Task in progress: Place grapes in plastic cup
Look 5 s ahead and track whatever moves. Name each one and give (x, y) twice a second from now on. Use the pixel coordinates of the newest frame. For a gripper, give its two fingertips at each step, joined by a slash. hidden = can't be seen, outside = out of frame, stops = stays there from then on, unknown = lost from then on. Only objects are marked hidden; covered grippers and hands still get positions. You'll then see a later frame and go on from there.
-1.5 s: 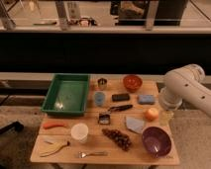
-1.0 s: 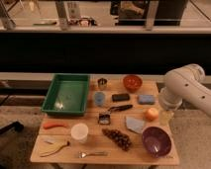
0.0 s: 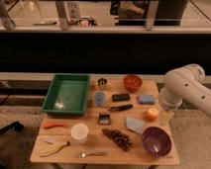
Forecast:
robot's right gripper: (161, 123)/(155, 99) (161, 123)/(155, 99) (161, 124)/(155, 100) (157, 131)/(149, 107) (153, 141)/(144, 115) (152, 144)/(142, 117) (147, 152)/(136, 125) (142, 156)/(132, 129) (140, 160)/(129, 133) (138, 162)/(128, 135) (135, 162)/(125, 137)

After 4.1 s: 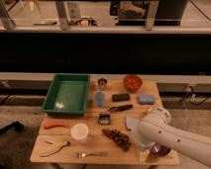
robot's right gripper: (140, 160)/(129, 134) (138, 162)/(127, 136) (135, 162)/(125, 137) (134, 158)/(124, 133) (130, 154)/(120, 130) (130, 157)/(120, 133) (127, 154)/(118, 132) (126, 153)/(118, 135) (124, 149)/(120, 140) (123, 146)/(122, 143) (123, 146)/(122, 144)

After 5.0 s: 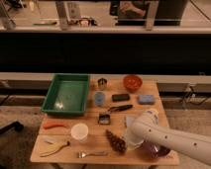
bunch of dark red grapes: (116, 142) (115, 138) (114, 134) (113, 131) (112, 127) (111, 123) (110, 119) (109, 115) (108, 111) (107, 107) (105, 103)
robot's right gripper: (123, 146)/(122, 144) (123, 146)/(122, 144) (123, 145)/(122, 142) (124, 143)/(123, 140) (120, 135)/(119, 133) (116, 127)/(115, 125) (114, 120)/(113, 117) (113, 113)/(112, 111) (111, 108)/(110, 106) (109, 104)/(108, 102) (109, 102)/(108, 100)

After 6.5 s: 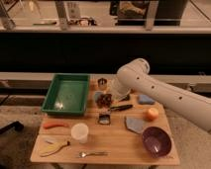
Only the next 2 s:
bunch of dark red grapes: (105, 100) (105, 96) (102, 92) (100, 89) (98, 87)
robot's right gripper: (108, 100)/(107, 98) (108, 96)/(107, 94) (106, 92)/(105, 90) (103, 88)/(102, 86) (100, 86)/(99, 84)

